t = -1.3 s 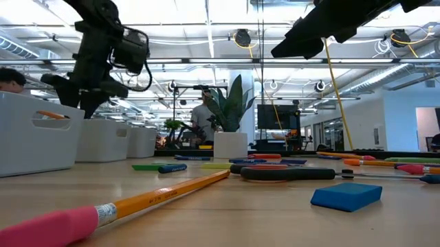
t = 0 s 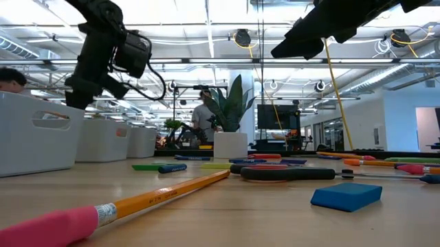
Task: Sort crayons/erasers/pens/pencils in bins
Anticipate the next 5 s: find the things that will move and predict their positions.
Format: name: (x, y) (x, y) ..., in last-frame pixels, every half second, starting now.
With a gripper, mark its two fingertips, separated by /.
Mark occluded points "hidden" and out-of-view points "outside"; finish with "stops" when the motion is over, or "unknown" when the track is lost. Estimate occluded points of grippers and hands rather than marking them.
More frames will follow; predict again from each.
orange pencil with pink eraser cap: (426, 169) (426, 169) (426, 169) (426, 169) (426, 169) (426, 169) (422, 158) (416, 140) (410, 121) hidden (240, 10)
robot's left gripper: (71, 125)/(71, 125) (69, 103)/(73, 104) (119, 17)/outside outside outside outside outside outside outside outside outside
robot's right gripper: (285, 41)/(274, 53) (290, 39)/(277, 52) (315, 14)/(294, 28) (307, 5)/(286, 29) (411, 81)/(394, 95) outside (418, 163)/(432, 164) (430, 176)/(433, 176) (379, 116)/(380, 117) outside outside

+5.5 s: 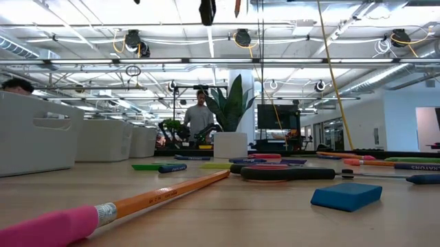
orange pencil with pink eraser cap: (238, 5) (155, 46) (58, 64) (76, 97) (89, 119) (95, 124) stops
black and orange scissors: (316, 174) (316, 174) (316, 174) (316, 174) (316, 174) (316, 174) (319, 174) (329, 174) (349, 175) (362, 175) (362, 175)
robot's left gripper: outside (167, 48)/(167, 46) (82, 75)/(82, 75) (84, 112)/(84, 112) (87, 119)/(86, 120) (57, 81)/(57, 72) (26, 49)/(31, 30) (35, 43)/(34, 21) (110, 25)/outside outside outside
robot's right gripper: outside outside/(255, 9) (250, 34)/(254, 52) (225, 35)/(223, 51) (241, 58)/(234, 72) (204, 99)/(180, 110) (200, 242)/(149, 223) outside (147, 71)/(142, 70) outside outside

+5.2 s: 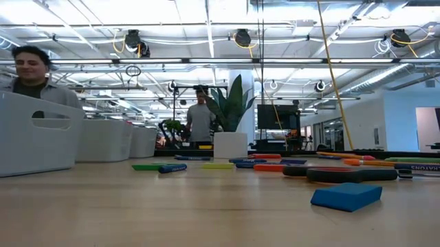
orange pencil with pink eraser cap: hidden hidden hidden hidden hidden (231, 2) (156, 38) (98, 53) (85, 76) hidden hidden
robot's left gripper: outside outside outside outside outside outside (131, 28)/(131, 27) (69, 34)/(70, 32) (60, 60)/(60, 59) (57, 87)/(60, 84) (73, 63)/(78, 54)

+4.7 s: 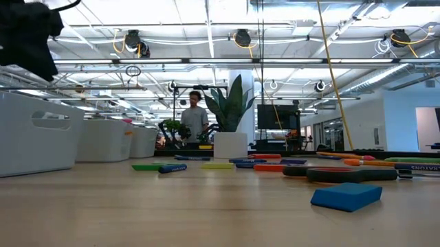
orange pencil with pink eraser cap: (95, 124) (95, 124) (95, 124) hidden hidden (104, 93) hidden hidden hidden (109, 127) hidden
robot's left gripper: (52, 81)/(56, 75) (71, 87)/(80, 84) (88, 119)/(99, 119) (95, 126)/(100, 126) (99, 114)/(100, 114) (109, 97)/(110, 97) (107, 97)/(118, 92) (102, 118)/(114, 116) (97, 140)/(100, 141) (76, 132)/(76, 132) (59, 131)/(58, 131)

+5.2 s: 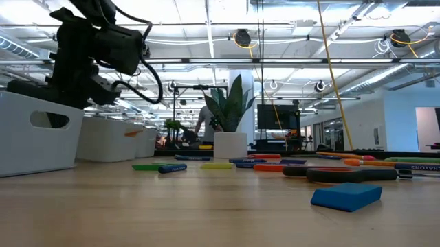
orange pencil with orange eraser cap: (390, 163) (390, 163) (390, 163) (390, 163) (367, 139) (310, 78) (253, 18) (233, 2) hidden (151, 5) (105, 30)
robot's left gripper: (58, 133)/(56, 133) (51, 98)/(36, 98) (138, 27)/(142, 11) (148, 3)/outside (146, 1)/outside outside outside outside outside outside (111, 35)/(111, 35)
robot's right gripper: outside (267, 14)/(268, 24) (348, 124)/(354, 121) (367, 153)/(374, 151) (375, 160)/(377, 159) (315, 110)/(315, 111) outside outside outside outside outside

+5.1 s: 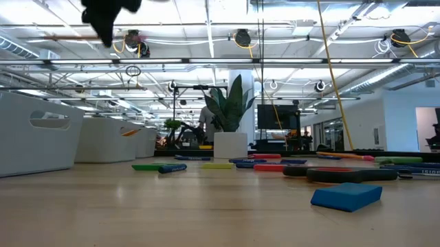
orange pencil with orange eraser cap: (89, 38) (85, 102) hidden hidden hidden hidden hidden hidden hidden hidden hidden
blue crayon: (247, 161) (247, 161) (247, 161) (247, 161) (247, 161) (247, 161) (247, 161) (238, 117) (223, 66) (210, 48) (198, 33)
robot's left gripper: (105, 48)/(106, 48) (77, 114)/(76, 114) (93, 130)/(91, 131) (92, 98)/(90, 100) (110, 23)/(113, 7) (111, 18)/(113, 1) (123, 12)/outside outside (144, 40)/(151, 22) (189, 38)/(194, 18) (198, 35)/(202, 15)
robot's right gripper: outside outside outside outside (213, 43)/(216, 52) (248, 145)/(246, 141) (258, 161)/(256, 159) (246, 145)/(245, 145) (224, 34)/(224, 34) (209, 38)/(209, 38) (202, 34)/(203, 35)

